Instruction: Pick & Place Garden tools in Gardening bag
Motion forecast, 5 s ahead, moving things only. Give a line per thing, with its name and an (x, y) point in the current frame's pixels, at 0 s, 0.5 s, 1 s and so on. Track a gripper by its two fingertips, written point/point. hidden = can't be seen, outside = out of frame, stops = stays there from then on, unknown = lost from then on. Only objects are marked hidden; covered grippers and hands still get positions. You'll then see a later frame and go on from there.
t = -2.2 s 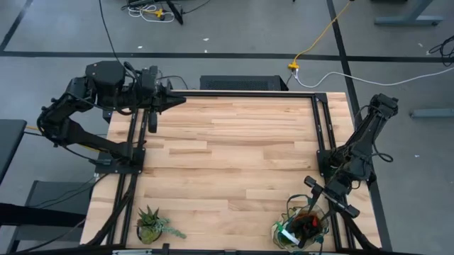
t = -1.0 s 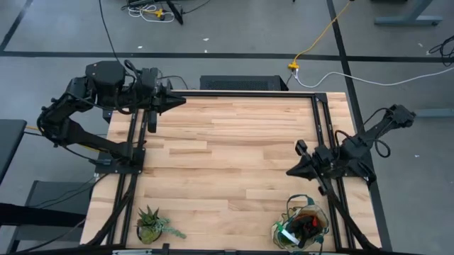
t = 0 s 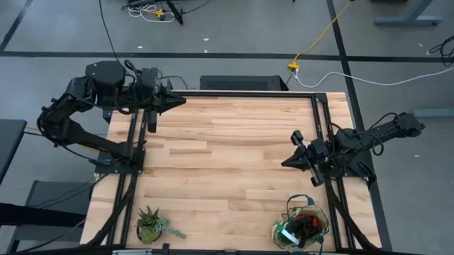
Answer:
robot's right gripper: (282, 165)/(282, 165) (278, 154)/(278, 154) (274, 156)/(274, 156) (274, 161)/(274, 161) (279, 164)/(279, 164) (283, 156)/(283, 156) (284, 153)/(284, 153) stops

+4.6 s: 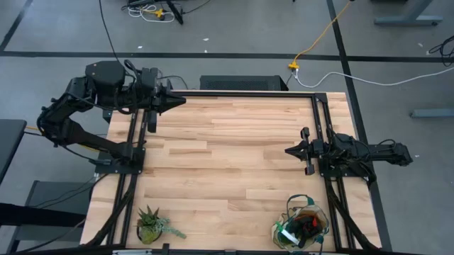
robot's left gripper: (186, 100)/(186, 101) (186, 100)/(186, 101) (186, 100)/(186, 101) (185, 102)/(185, 103) (184, 102)/(184, 103) (182, 101)/(182, 102) (188, 108)/(188, 110) (189, 117)/(189, 118) (185, 124)/(185, 125) (177, 129)/(177, 130) (172, 133)/(172, 134)

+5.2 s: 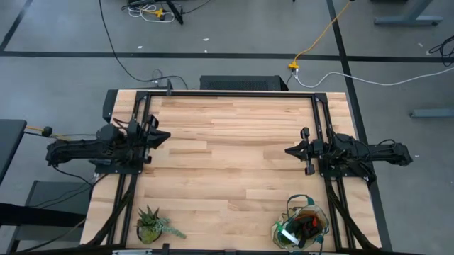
robot's left gripper: (171, 134)/(171, 135) (168, 134)/(168, 135) (166, 137)/(166, 138) (166, 137)/(165, 138) (166, 137)/(166, 138) (166, 137)/(166, 138) (167, 138)/(167, 139) (169, 140)/(169, 141) (173, 142)/(172, 143) (176, 151)/(175, 152) (178, 153)/(178, 154)

